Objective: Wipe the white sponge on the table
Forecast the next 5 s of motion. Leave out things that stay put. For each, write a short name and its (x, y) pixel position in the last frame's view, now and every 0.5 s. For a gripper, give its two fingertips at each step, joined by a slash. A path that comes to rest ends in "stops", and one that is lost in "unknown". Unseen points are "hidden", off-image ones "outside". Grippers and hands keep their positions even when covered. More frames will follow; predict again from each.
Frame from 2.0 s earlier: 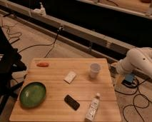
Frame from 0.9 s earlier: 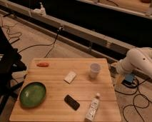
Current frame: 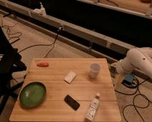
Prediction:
white sponge: (70, 77) (70, 77) (70, 77) (70, 77) (70, 77) (70, 77) (70, 77) (70, 77) (71, 76) (72, 76) (74, 78)
robot's right gripper: (115, 84)/(112, 67) (109, 80)/(104, 65) (96, 74)/(88, 60) (82, 78)/(71, 65) (81, 77)/(71, 64) (75, 77)/(64, 66) (72, 80)/(61, 71) (72, 83)/(64, 75) (72, 78)/(69, 75) (72, 77)/(71, 77) (75, 80)/(75, 80)

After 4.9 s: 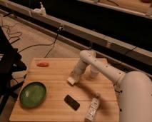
white sponge: (74, 79) (76, 77) (74, 74) (69, 75) (67, 81) (67, 82) (69, 82) (72, 80) (69, 77) (68, 77) (70, 79)
robot's right gripper: (74, 80)/(73, 79) (79, 80)/(78, 79) (75, 75)/(74, 75) (68, 76)/(68, 76) (67, 83)/(67, 82) (67, 83)/(67, 82) (70, 84)/(69, 84) (73, 82)/(73, 81) (70, 78)/(70, 78) (62, 79)/(62, 79) (66, 87)/(65, 86)

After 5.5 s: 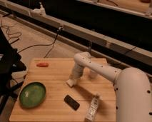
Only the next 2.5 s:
white sponge: (72, 81) (67, 81) (61, 81) (64, 80) (67, 79) (69, 79)
robot's right gripper: (74, 83)/(74, 83) (69, 79)/(68, 78) (63, 84)/(62, 83) (71, 89)/(71, 88) (76, 84)/(75, 83) (67, 81)/(67, 80)

